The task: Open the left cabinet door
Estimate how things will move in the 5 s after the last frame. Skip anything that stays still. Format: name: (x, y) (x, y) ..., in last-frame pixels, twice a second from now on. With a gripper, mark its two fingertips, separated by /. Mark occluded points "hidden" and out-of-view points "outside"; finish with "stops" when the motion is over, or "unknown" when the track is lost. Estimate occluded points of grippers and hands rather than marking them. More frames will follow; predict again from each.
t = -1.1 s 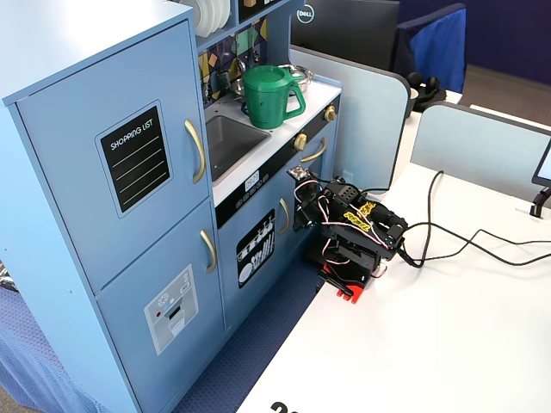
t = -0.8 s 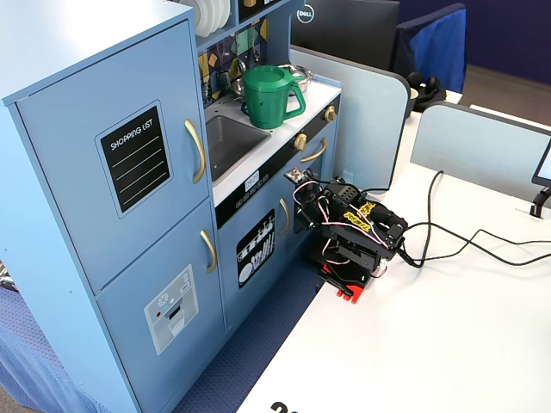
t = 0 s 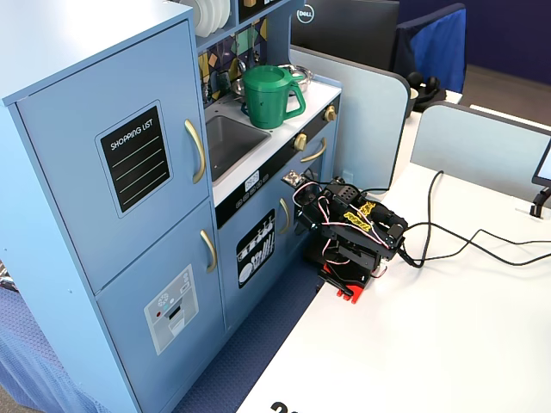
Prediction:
blue cabinet door with shopping list: (126, 151) (126, 151) (126, 151) (126, 151) (126, 151) (126, 152) (128, 152) (138, 159) (147, 164) stops
black robot gripper: (300, 232)/(297, 234) (294, 221)/(291, 224) (257, 160)/(253, 171) (238, 155)/(235, 169) (224, 157)/(220, 174) (207, 159)/(206, 176) (200, 161)/(201, 178) (209, 174)/(212, 193) (231, 182)/(236, 202) (246, 167)/(248, 185) (242, 162)/(242, 180)

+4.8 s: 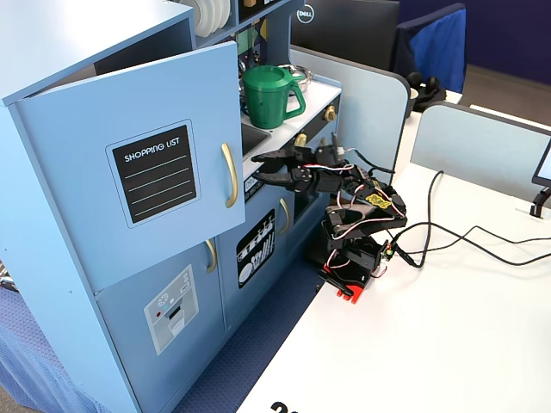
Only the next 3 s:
blue cabinet door with shopping list: (146, 163) (147, 164) (158, 176) (162, 188) stops
black robot gripper: (251, 158)/(251, 175) (228, 167)/(229, 188) (236, 193)/(242, 214) (248, 218)/(254, 240) (265, 223)/(267, 238) (282, 228)/(281, 236) (296, 232)/(292, 234)

